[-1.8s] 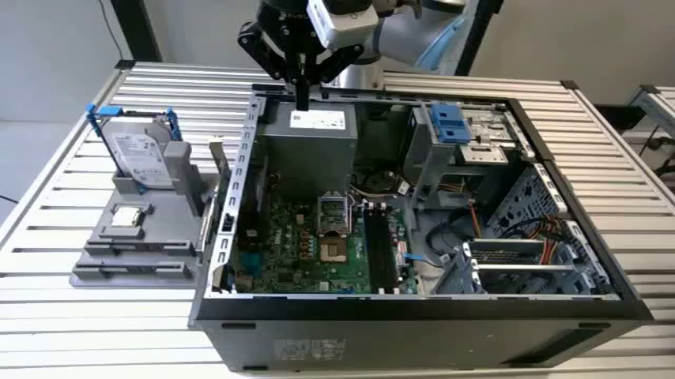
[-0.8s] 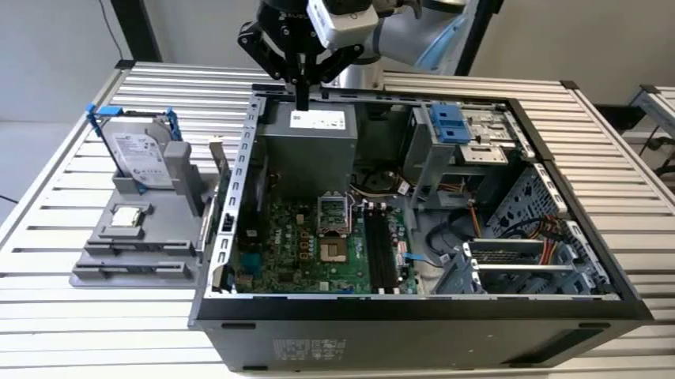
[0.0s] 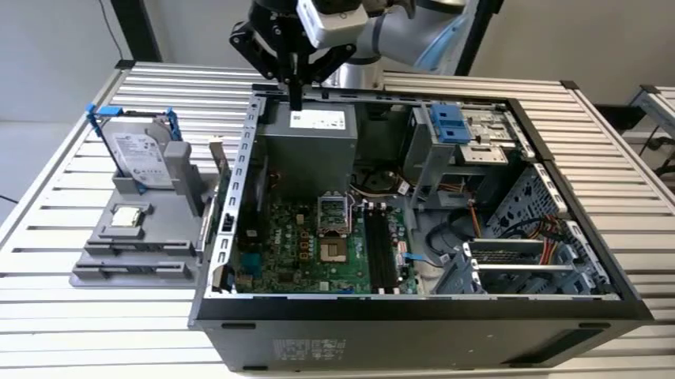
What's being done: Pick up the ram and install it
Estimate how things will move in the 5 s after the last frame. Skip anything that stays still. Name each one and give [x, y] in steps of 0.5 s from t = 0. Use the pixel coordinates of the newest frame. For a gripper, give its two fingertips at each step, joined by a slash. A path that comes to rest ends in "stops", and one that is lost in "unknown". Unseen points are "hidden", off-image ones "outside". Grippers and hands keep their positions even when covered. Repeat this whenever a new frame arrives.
gripper: [298, 105]/[298, 105] [286, 105]/[286, 105] [273, 104]/[273, 104] [256, 104]/[256, 104] [236, 103]/[236, 103] [217, 103]/[217, 103] [200, 102]/[200, 102] [184, 102]/[184, 102] [170, 101]/[170, 101] [160, 101]/[160, 101] [149, 101]/[149, 101]

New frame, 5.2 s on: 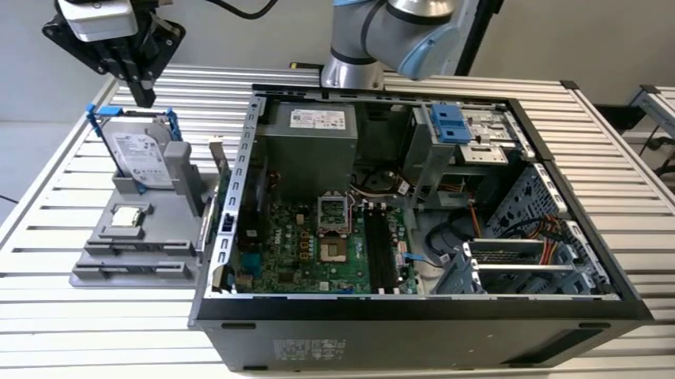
gripper: [146, 101]/[146, 101] [137, 101]/[137, 101] [129, 100]/[129, 100] [121, 100]/[121, 100] [114, 100]/[114, 100] [105, 100]/[105, 100] [104, 100]/[104, 100] [101, 105]/[101, 105] stops

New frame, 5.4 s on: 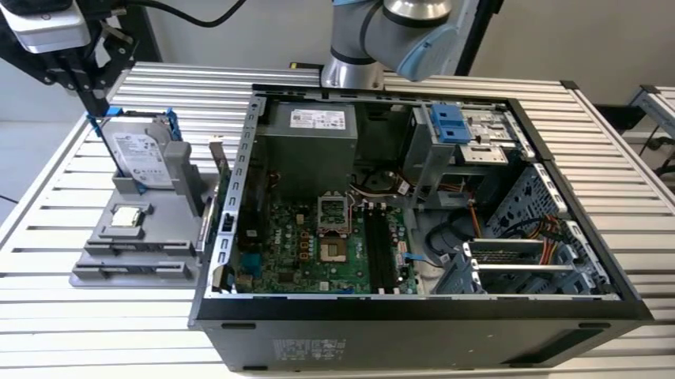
gripper: [100, 110]/[100, 110] [100, 110]/[100, 110] [99, 111]/[99, 111] [97, 115]/[97, 115] [95, 119]/[95, 119] [93, 124]/[93, 124] [90, 130]/[90, 130] [85, 140]/[85, 140] [80, 151]/[80, 151] [74, 161]/[74, 161] [71, 168]/[71, 168]

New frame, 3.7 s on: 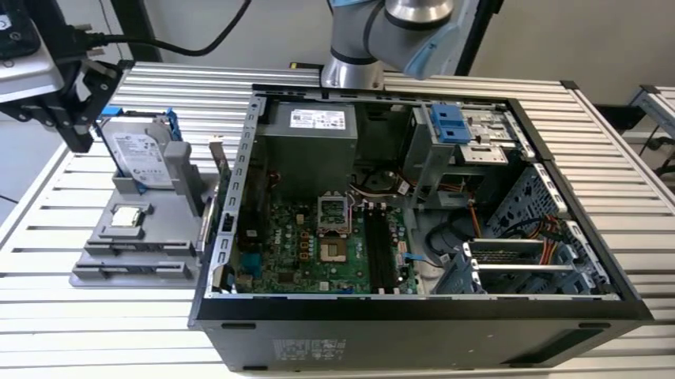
gripper: [83, 144]/[83, 144] [77, 155]/[77, 155] [72, 165]/[72, 165] [71, 168]/[71, 168] [71, 169]/[71, 169] [71, 169]/[71, 169] [72, 169]/[72, 169] [71, 169]/[71, 169] [69, 170]/[69, 170] [70, 170]/[70, 170] [76, 168]/[76, 168]

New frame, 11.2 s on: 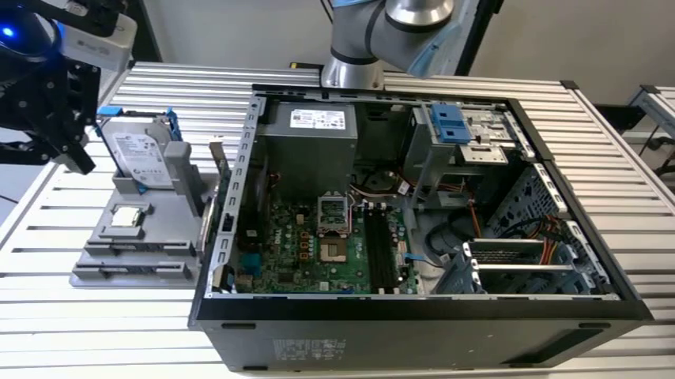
gripper: [82, 166]/[82, 166] [81, 166]/[81, 166] [79, 166]/[79, 166] [78, 167]/[78, 167] [76, 167]/[76, 167] [75, 168]/[75, 168] [75, 168]/[75, 168] [76, 168]/[76, 168] [77, 168]/[77, 168] [85, 128]/[54, 195] [86, 128]/[54, 195]

